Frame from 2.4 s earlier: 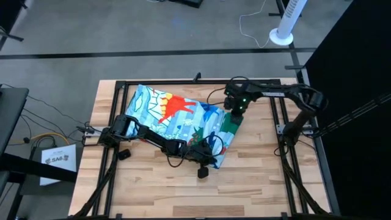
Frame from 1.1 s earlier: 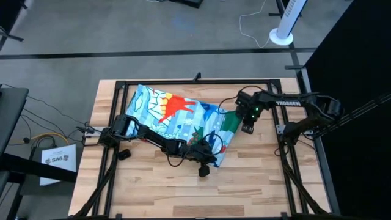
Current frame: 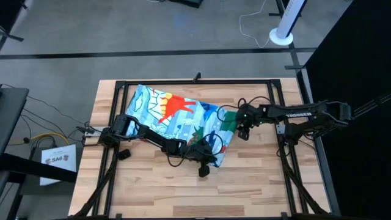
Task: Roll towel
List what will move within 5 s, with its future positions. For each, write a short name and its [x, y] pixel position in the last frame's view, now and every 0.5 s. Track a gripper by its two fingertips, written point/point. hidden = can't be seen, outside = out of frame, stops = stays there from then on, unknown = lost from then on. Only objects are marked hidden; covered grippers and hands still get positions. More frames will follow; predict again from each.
left gripper: [212, 160]/[214, 153] [211, 159]/[214, 153] [210, 159]/[213, 153] [208, 159]/[210, 153] [205, 159]/[208, 153] [203, 160]/[206, 154] [202, 162]/[205, 156] stops
right gripper: [233, 130]/[233, 116] [230, 128]/[230, 116] [227, 126]/[227, 116] [224, 125]/[225, 117] [222, 124]/[222, 118] [225, 120]/[225, 114] [225, 123]/[224, 117] [231, 126]/[229, 119] [227, 123]/[225, 116] [223, 126]/[222, 118] [228, 126]/[227, 117]

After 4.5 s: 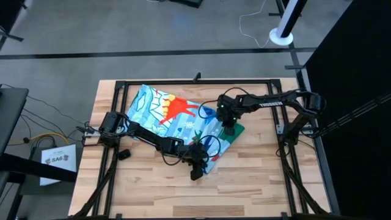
left gripper: [203, 164]/[206, 158] [203, 164]/[205, 158] [202, 164]/[205, 157] [201, 163]/[205, 156] [201, 163]/[205, 154] [201, 162]/[206, 150] [203, 152]/[209, 139] [206, 142]/[211, 128] [210, 141]/[216, 126] stops
right gripper: [223, 126]/[222, 118] [228, 126]/[227, 117] [231, 134]/[229, 123] [234, 142]/[232, 130] [233, 149]/[233, 136] [227, 155]/[230, 142] [226, 156]/[229, 143] [225, 156]/[229, 143] [225, 156]/[229, 143] [225, 155]/[228, 141] [227, 152]/[227, 137]

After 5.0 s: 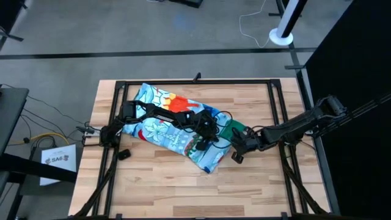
left gripper: [210, 143]/[216, 129] [210, 143]/[216, 129] [210, 143]/[216, 129] [210, 143]/[216, 129] [210, 143]/[216, 129] [210, 143]/[216, 129] [209, 142]/[215, 128] [206, 141]/[213, 127] [203, 149]/[210, 137] [202, 154]/[207, 145] [201, 155]/[206, 148]
right gripper: [227, 152]/[227, 137] [227, 154]/[228, 141] [222, 151]/[223, 137] [219, 148]/[221, 133] [216, 147]/[219, 132] [214, 145]/[217, 130] [213, 146]/[216, 131] [212, 147]/[216, 132] [212, 147]/[216, 132] [216, 143]/[218, 128] [226, 135]/[225, 120]

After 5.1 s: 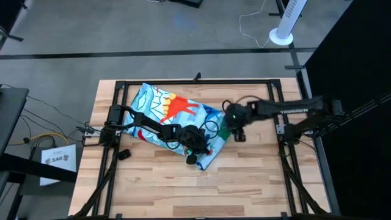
right gripper: [229, 133]/[226, 118] [227, 133]/[219, 120] [229, 131]/[219, 120] [227, 127]/[219, 116] [229, 126]/[221, 115] [232, 125]/[227, 113] [233, 128]/[230, 114] [224, 129]/[224, 115] [220, 130]/[220, 117] stops

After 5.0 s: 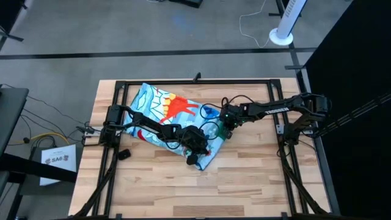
right gripper: [219, 127]/[219, 122] [219, 127]/[219, 122] [221, 125]/[221, 119] [225, 122]/[225, 116] [231, 122]/[231, 112] [236, 125]/[238, 112] [226, 134]/[228, 120] [228, 131]/[230, 118] [227, 129]/[229, 117] [228, 135]/[234, 120] [226, 137]/[235, 123]

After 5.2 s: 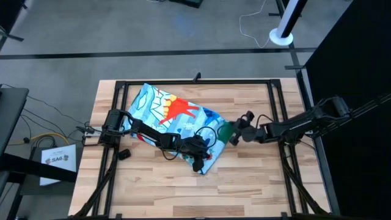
left gripper: [204, 160]/[207, 154] [204, 160]/[207, 154] [204, 160]/[207, 154] [205, 160]/[208, 154] [205, 159]/[208, 153] [204, 160]/[208, 152] [203, 161]/[208, 146] [208, 154]/[214, 138] [214, 151]/[218, 135] [220, 151]/[220, 135] [221, 153]/[222, 137]
right gripper: [225, 137]/[233, 123] [225, 136]/[233, 122] [222, 138]/[229, 124] [222, 137]/[230, 124] [220, 141]/[228, 127] [218, 145]/[225, 130] [218, 145]/[225, 130] [218, 145]/[225, 130] [226, 145]/[233, 129] [236, 146]/[241, 130] [234, 149]/[239, 133]

